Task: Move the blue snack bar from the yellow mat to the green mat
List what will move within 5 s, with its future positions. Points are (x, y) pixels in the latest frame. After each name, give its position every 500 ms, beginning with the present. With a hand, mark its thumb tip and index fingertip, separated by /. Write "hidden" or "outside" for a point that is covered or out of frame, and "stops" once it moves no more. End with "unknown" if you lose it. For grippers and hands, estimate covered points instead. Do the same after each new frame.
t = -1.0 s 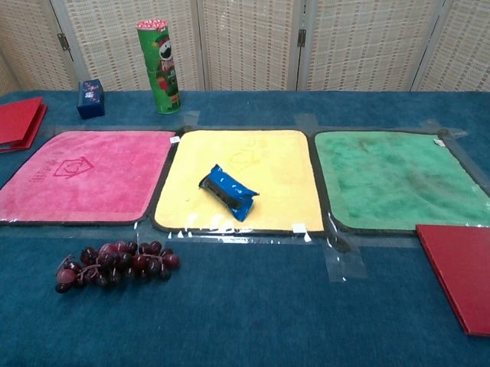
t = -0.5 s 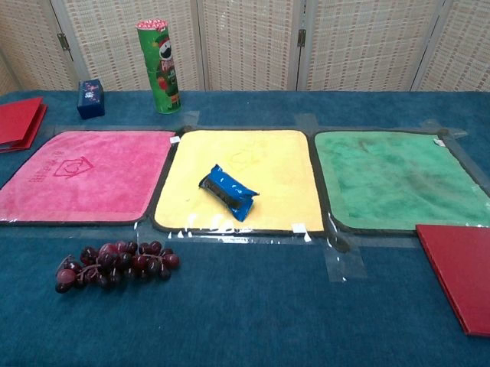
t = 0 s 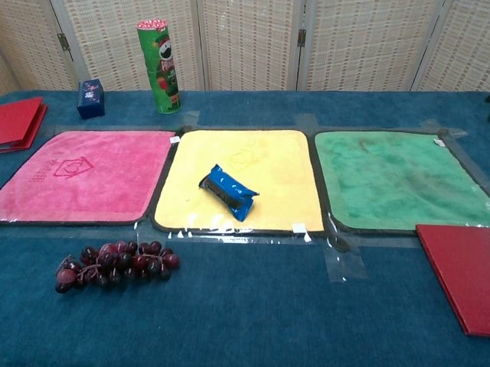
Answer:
blue snack bar: (228, 192) (228, 192) (228, 192) (228, 192) (228, 192) (229, 192) (264, 187) (296, 179) (288, 179) (294, 178) (323, 176)
robot hand: outside (403, 194)/(326, 140) (325, 197)/(260, 164) (282, 205)/(228, 182) (261, 212)/(213, 197) (263, 212)/(239, 206) (293, 201)/(273, 200) (347, 175)/(318, 165) (307, 201)/(268, 191) (323, 204)/(287, 196) (365, 194)/(330, 183)

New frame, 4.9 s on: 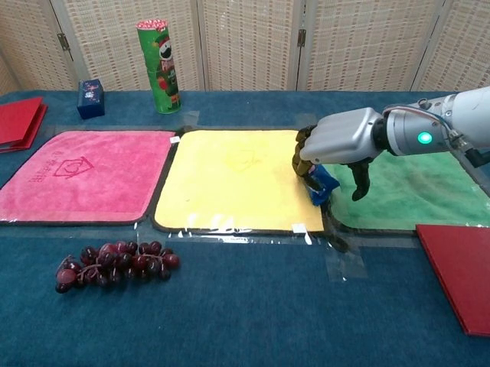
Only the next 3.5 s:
blue snack bar: (316, 177) (350, 176) (336, 176) (365, 175) (390, 175) stops
robot hand: (354, 199)/(320, 189) (409, 173)/(371, 159) (364, 189)/(328, 176) (398, 193)/(362, 179) (435, 192)/(397, 177) outside outside outside

